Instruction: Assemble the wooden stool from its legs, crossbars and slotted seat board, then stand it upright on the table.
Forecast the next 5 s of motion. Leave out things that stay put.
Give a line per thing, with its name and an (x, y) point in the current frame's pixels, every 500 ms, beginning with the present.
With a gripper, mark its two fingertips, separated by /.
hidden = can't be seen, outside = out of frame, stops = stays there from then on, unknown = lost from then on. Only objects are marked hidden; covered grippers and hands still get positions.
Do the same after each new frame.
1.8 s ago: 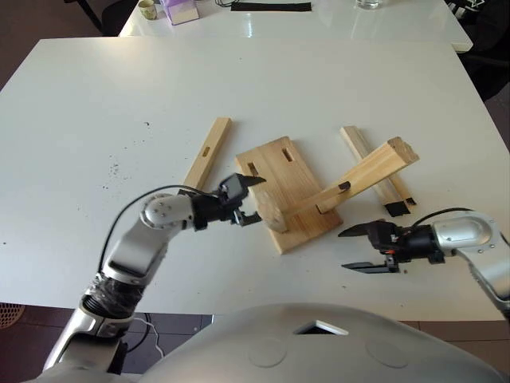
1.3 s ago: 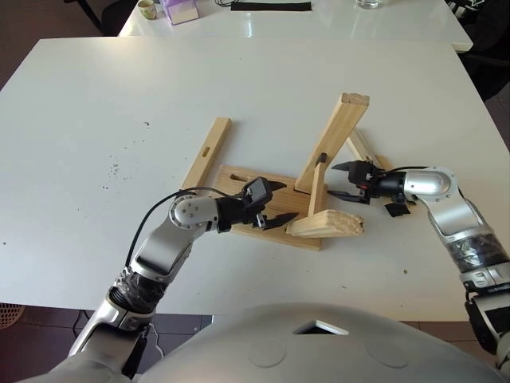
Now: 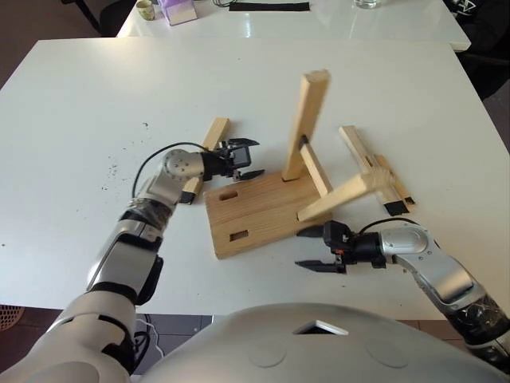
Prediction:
slotted wooden seat with two legs and crossbar: (288, 191) (276, 163) (283, 161) stops
wooden leg with black tip: (206, 160) (206, 160) (205, 160) (204, 160) (208, 161) (211, 161) (212, 162) (214, 162) (213, 163) (212, 163) (215, 181)
wooden leg with black tip: (375, 172) (375, 172) (375, 172) (375, 172) (375, 172) (373, 172) (368, 172) (365, 173) (364, 173) stops
short wooden crossbar: (396, 181) (396, 181) (396, 181) (396, 181) (397, 183) (396, 185) (394, 186) (393, 187) (393, 181) (390, 172) (386, 171)
left gripper: (260, 144)/(265, 171) (233, 152)/(243, 178) (217, 149)/(235, 172) (159, 147)/(184, 166) (170, 154)/(192, 175) (179, 160)/(197, 182) (183, 164)/(200, 187) (188, 174)/(203, 199) (190, 165)/(206, 190) (188, 126)/(209, 148) (206, 145)/(215, 173)
right gripper: (296, 235)/(294, 263) (319, 175)/(308, 197) (353, 161)/(338, 182) (425, 155)/(400, 169) (421, 163)/(397, 174) (415, 170)/(392, 179) (405, 175)/(383, 185) (400, 182)/(380, 193) (403, 184)/(387, 192) (401, 178)/(387, 184) (397, 177)/(384, 184)

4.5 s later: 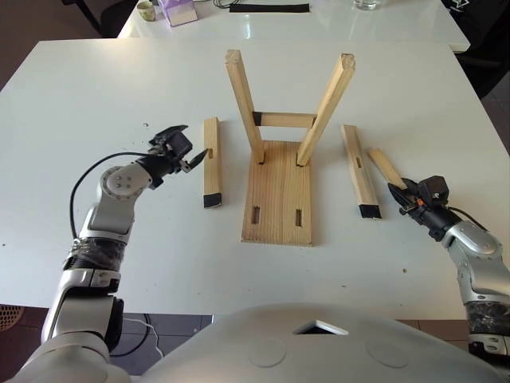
wooden leg with black tip: (212, 163) (215, 181) (219, 206) (219, 206) (219, 206) (219, 206) (219, 206) (219, 206) (219, 206) (220, 207) (223, 211)
short wooden crossbar: (390, 172) (386, 171) (428, 144) (421, 51) (322, 56) (295, 85) (292, 114) (236, 149) (192, 176) (200, 184) (207, 188)
left gripper: (188, 126)/(209, 148) (206, 145)/(215, 173) (203, 154)/(217, 183) (230, 58)/(258, 104) (278, 60)/(309, 106) (298, 85)/(319, 121) (309, 109)/(318, 133) (249, 142)/(254, 160) (199, 168)/(204, 183) (208, 177)/(212, 192) (215, 182)/(218, 197)
right gripper: (401, 178)/(387, 184) (397, 177)/(384, 184) (438, 152)/(422, 157) (432, 40)/(418, 57) (359, 74)/(355, 101) (333, 103)/(331, 132) (324, 122)/(320, 150) (329, 143)/(325, 168) (335, 157)/(329, 178) (332, 155)/(325, 176) (328, 154)/(322, 174)

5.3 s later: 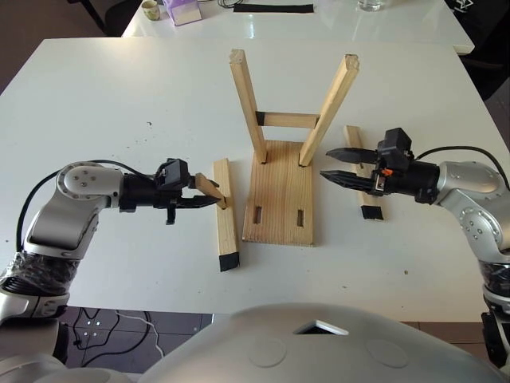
wooden leg with black tip: (226, 214) (231, 214) (234, 212) (239, 206) (241, 204) (241, 204) (239, 204) (240, 202) (234, 198) (220, 181) (204, 160)
short wooden crossbar: (210, 190) (222, 191) (226, 191) (228, 185) (229, 184) (229, 184) (229, 183) (232, 181) (230, 176) (213, 160) (192, 139)
left gripper: (219, 185)/(222, 199) (231, 185)/(232, 201) (231, 185)/(236, 204) (215, 170)/(226, 191) (194, 82)/(209, 99) (239, 115)/(255, 134) (261, 95)/(280, 131) (257, 204)/(270, 229) (225, 205)/(234, 229) (204, 191)/(216, 212) (187, 173)/(201, 187)
right gripper: (325, 153)/(320, 172) (323, 154)/(317, 173) (323, 156)/(316, 175) (326, 153)/(321, 171) (327, 150)/(321, 168) (325, 151)/(319, 169) (326, 153)/(319, 170) (327, 160)/(320, 178) (326, 164)/(319, 181) stops

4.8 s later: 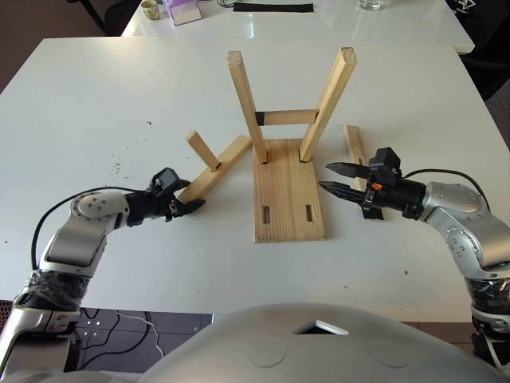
wooden leg with black tip: (211, 171) (194, 144) (261, 60) (346, 65) (369, 82) (372, 104) (364, 139) (362, 159) (360, 176) (361, 181) (361, 188)
short wooden crossbar: (203, 151) (174, 122) (215, 28) (230, 36) (237, 63) (253, 95) (285, 140) (295, 163) (299, 182) (299, 189) (300, 196)
left gripper: (192, 183)/(206, 201) (179, 158)/(194, 165) (228, 79)/(251, 111) (269, 104)/(288, 142) (279, 128)/(296, 164) (268, 137)/(285, 171) (234, 138)/(250, 165) (222, 134)/(239, 158) (216, 130)/(234, 152) stops
right gripper: (325, 166)/(318, 183) (325, 163)/(318, 180) (326, 97)/(322, 120) (322, 74)/(327, 112) (319, 88)/(327, 127) (323, 111)/(329, 145) (334, 137)/(335, 166) (338, 155)/(338, 182) (339, 170)/(340, 196) (338, 176)/(341, 202) (340, 182)/(343, 208)

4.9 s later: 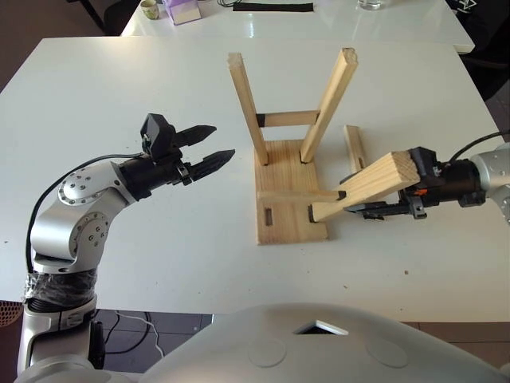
slotted wooden seat with two legs and crossbar: (290, 160) (287, 158) (284, 157) stops
wooden leg with black tip: (363, 188) (356, 186) (350, 184) (344, 182) stops
wooden leg with black tip: (363, 172) (363, 172) (363, 172) (363, 172) (362, 171) (361, 171) (390, 101) (411, 34) (370, 41) (329, 49) (291, 57)
short wooden crossbar: (301, 196) (296, 194) (292, 193) (287, 191) stops
left gripper: (217, 128)/(236, 150) (218, 131)/(237, 152) (219, 134)/(238, 155) (221, 137)/(239, 157) (217, 137)/(237, 156) (213, 137)/(234, 155) (188, 71)/(215, 83) (174, 6)/(206, 14) (222, 10)/(254, 25) (269, 13)/(302, 37) (308, 19)/(338, 52)
right gripper: (339, 182)/(343, 209) (341, 180)/(342, 206) (342, 179)/(341, 203) (343, 177)/(340, 199) (357, 179)/(345, 196) (372, 181)/(350, 192) (406, 126)/(379, 132) (431, 72)/(402, 77) (405, 81)/(382, 101) (379, 90)/(362, 125) (358, 99)/(346, 147)

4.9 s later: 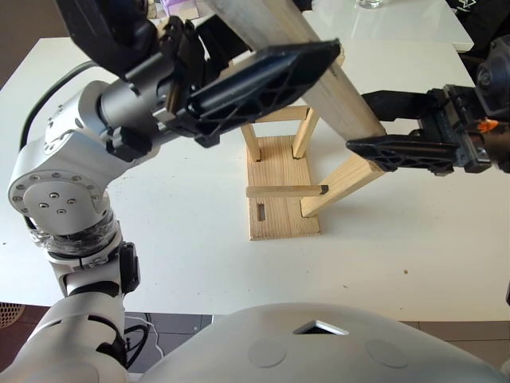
slotted wooden seat with two legs and crossbar: (280, 156) (280, 156) (280, 156) (280, 156) (280, 156) (280, 155) (280, 153) (280, 151) (279, 147) (278, 138) (280, 129)
wooden leg with black tip: (344, 182) (344, 182) (344, 182) (345, 182) (345, 182) (345, 181) (346, 178) (346, 174) (345, 169) (337, 155) (339, 142)
wooden leg with black tip: (296, 56) (270, 62) (252, 33) (148, 53) (188, 176) (200, 180) (207, 181) (214, 182) (221, 180) (228, 164) (236, 148)
short wooden crossbar: (287, 191) (287, 191) (287, 191) (288, 191) (288, 191) (288, 190) (289, 188) (289, 185) (289, 181) (285, 166) (288, 153)
left gripper: (307, 16)/(340, 45) (313, 33)/(329, 76) (210, 16)/(233, 35) (105, 27)/(126, 31) (211, 164)/(218, 188) (221, 168)/(228, 192) (228, 169)/(234, 193) (234, 170)/(239, 195) (240, 169)/(245, 193) (246, 155)/(250, 178) (252, 142)/(256, 163)
right gripper: (359, 97)/(346, 144) (356, 108)/(347, 156) (378, 64)/(381, 109) (433, 10)/(430, 34) (409, 60)/(403, 89) (406, 60)/(400, 92) (403, 63)/(397, 95) (399, 66)/(394, 99) (394, 70)/(389, 104) (382, 81)/(378, 115) (370, 89)/(366, 124)

